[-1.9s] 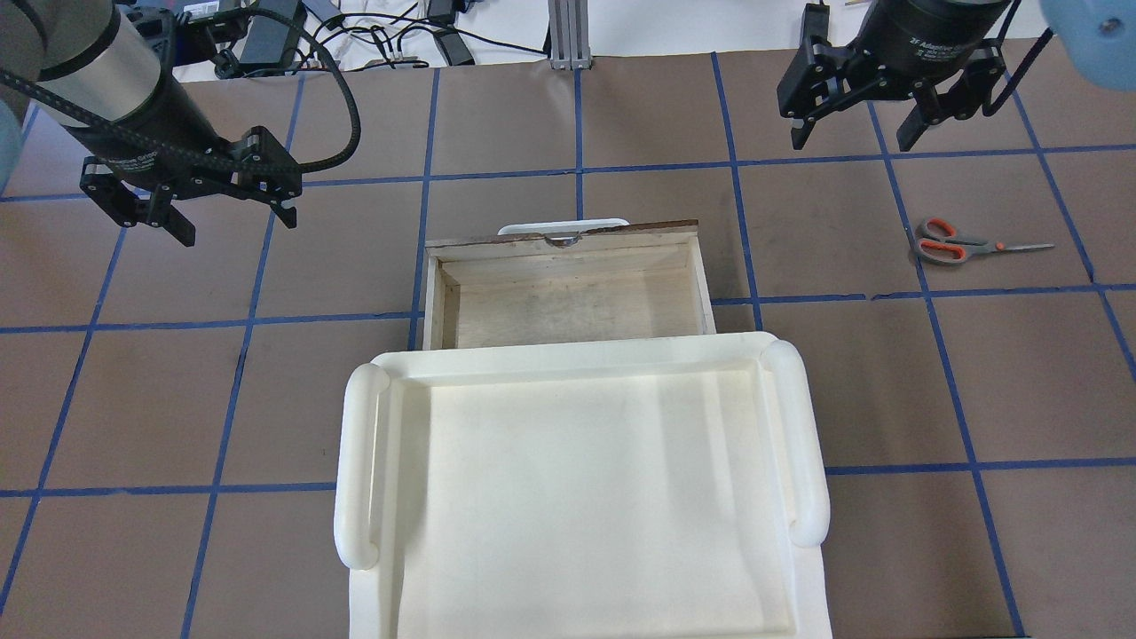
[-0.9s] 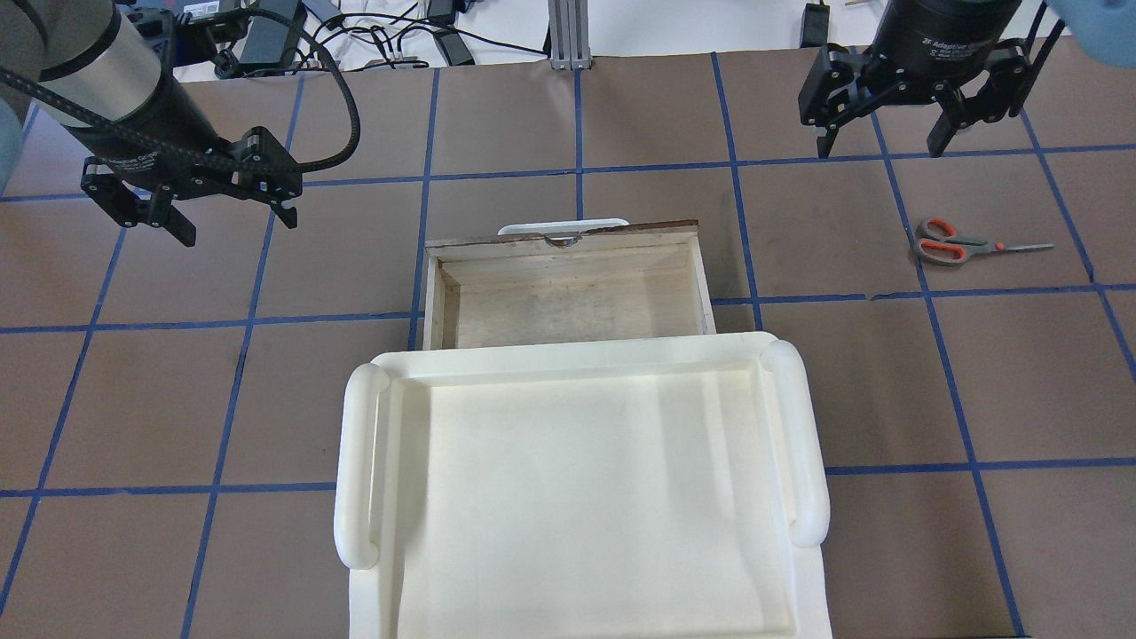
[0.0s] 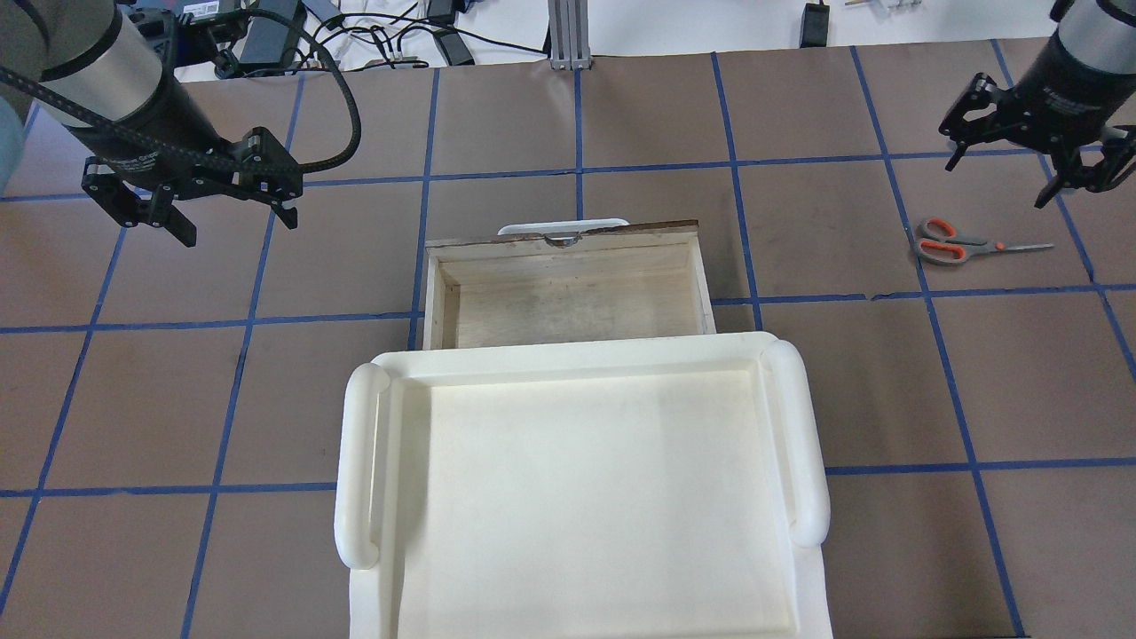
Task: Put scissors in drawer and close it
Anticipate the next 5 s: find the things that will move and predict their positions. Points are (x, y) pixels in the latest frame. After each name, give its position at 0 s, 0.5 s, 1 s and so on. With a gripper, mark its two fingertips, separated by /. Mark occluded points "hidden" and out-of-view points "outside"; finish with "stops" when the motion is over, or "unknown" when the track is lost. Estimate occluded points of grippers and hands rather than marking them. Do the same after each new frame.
robot's right gripper: (955, 167)/(1036, 201) (998, 190)/(1047, 244) (996, 214)/(1020, 255) (985, 216)/(1001, 253) (983, 230)/(998, 265) (978, 237)/(993, 271) (986, 225)/(1001, 259) (980, 228)/(996, 262) (975, 232)/(989, 264) (973, 236)/(980, 253) (976, 212)/(984, 230)

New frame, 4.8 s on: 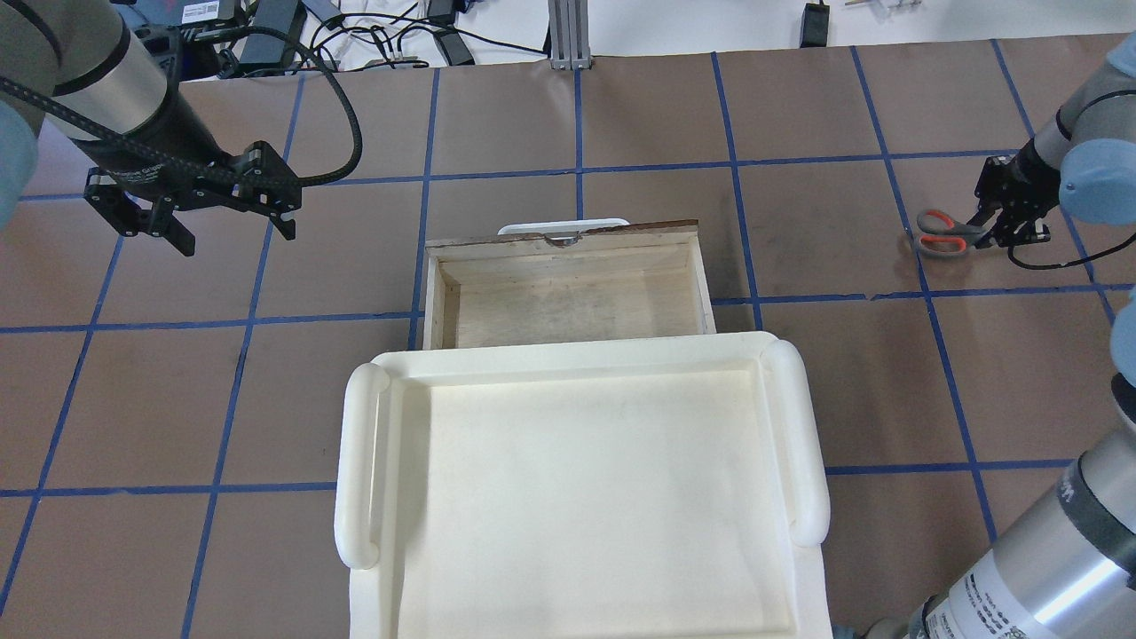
orange and grey scissors: (971, 234) (959, 213) (866, 205) (719, 209) (641, 236) (570, 268) (559, 285) (553, 299) (547, 316) stops
robot's right gripper: (975, 227)/(982, 244) (962, 200)/(970, 218) (882, 191)/(891, 211) (717, 208)/(723, 230) (619, 238)/(622, 262) (581, 264)/(583, 288) (576, 280)/(577, 303) (571, 293)/(572, 316) (562, 310)/(563, 332) (566, 313)/(566, 335) (562, 303)/(563, 332)

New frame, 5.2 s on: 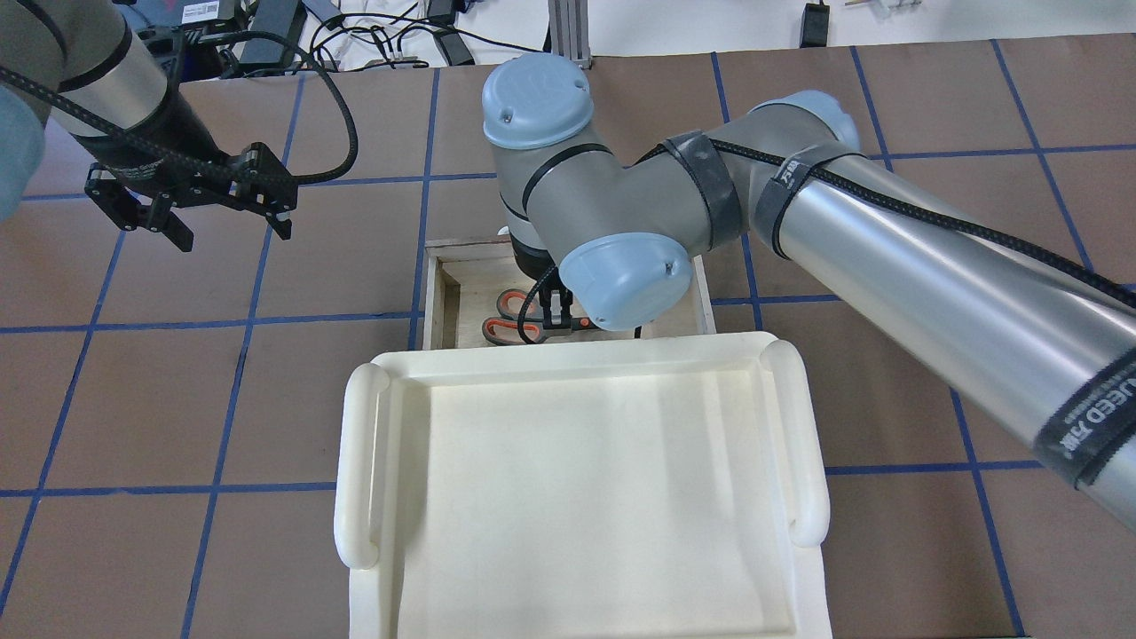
robot's left gripper: (195, 244)/(286, 233) (195, 239)/(285, 229) (211, 226)/(297, 219) (238, 176)/(323, 170) (335, 135)/(415, 128) (437, 155)/(506, 142) (493, 189)/(555, 170) (504, 221)/(566, 203) (498, 235)/(561, 219) (494, 246)/(558, 230) (490, 255)/(555, 241)
robot's right gripper: (559, 294)/(561, 328) (571, 217)/(574, 253) (701, 161)/(719, 198) (809, 141)/(859, 173) (829, 142)/(900, 163) (808, 130)/(899, 144) (770, 135)/(862, 142) (772, 144)/(865, 149) (790, 172)/(887, 174) (801, 176)/(901, 176) (782, 169)/(878, 171)

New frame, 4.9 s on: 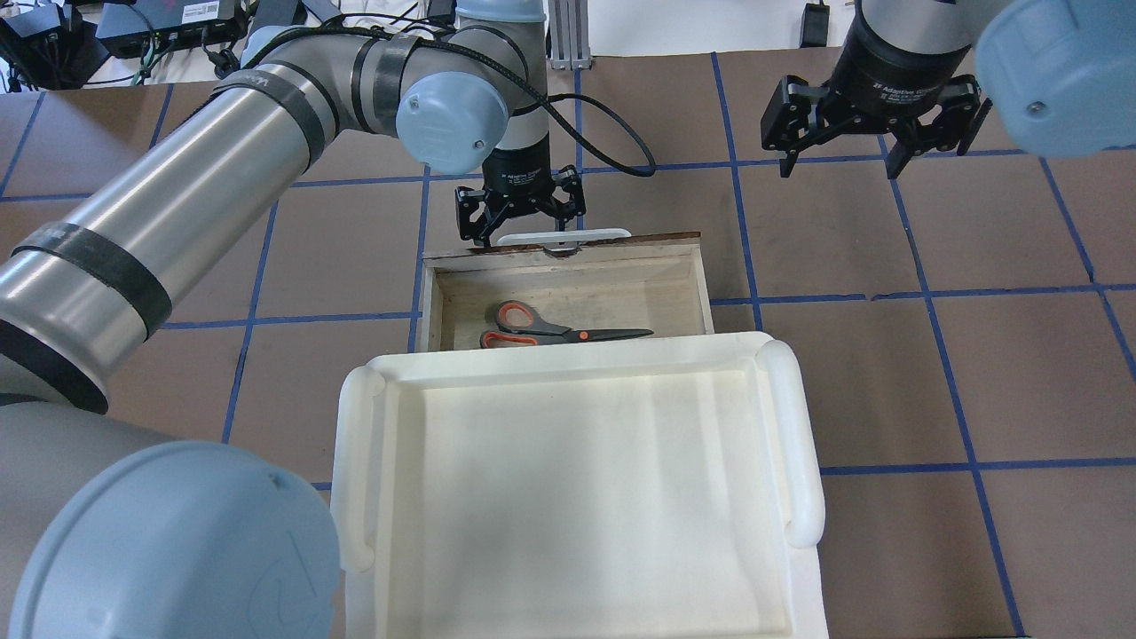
orange and grey scissors: (552, 332) (553, 345) (554, 358) hidden hidden hidden hidden hidden hidden hidden hidden
wooden drawer with white handle: (566, 307) (567, 321) (568, 335) (568, 351) (570, 366) (572, 383) (572, 399) (572, 410) hidden hidden hidden
robot's left gripper: (490, 254)/(556, 240) (489, 264)/(555, 251) (490, 280)/(558, 265) (486, 299)/(556, 286) (493, 320)/(563, 307) (490, 336)/(561, 324) (485, 355)/(556, 342) (479, 369)/(551, 356) (475, 377)/(547, 365) (478, 324)/(548, 307) (399, 211)/(473, 193)

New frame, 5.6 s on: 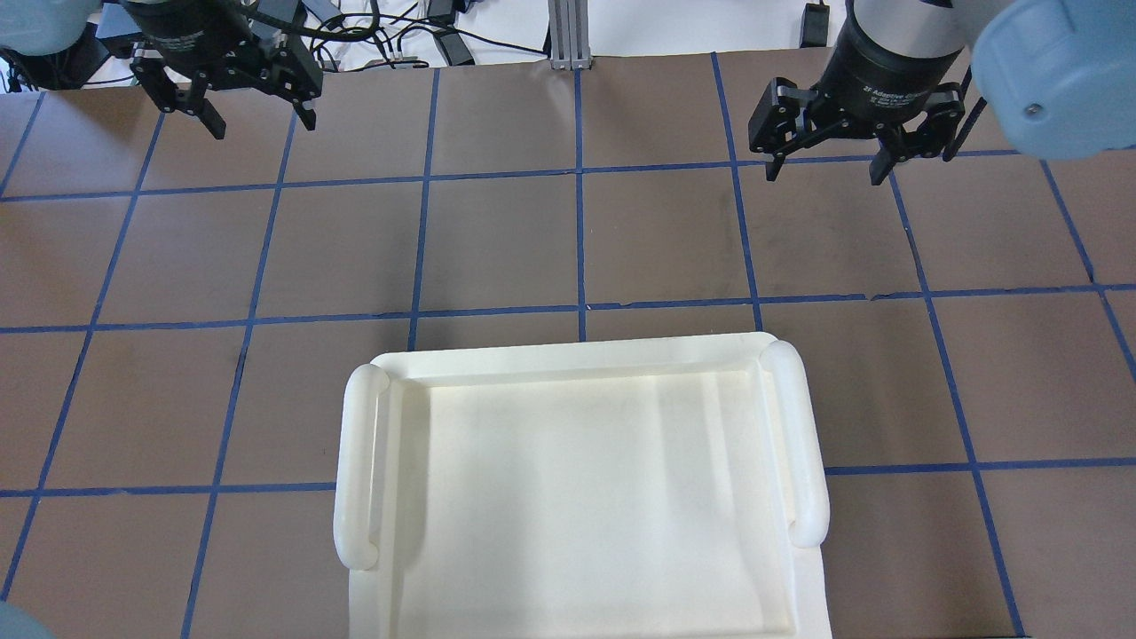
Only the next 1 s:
robot's left gripper: (226, 133)/(310, 124) (191, 138)/(278, 135) (223, 155)/(311, 144)

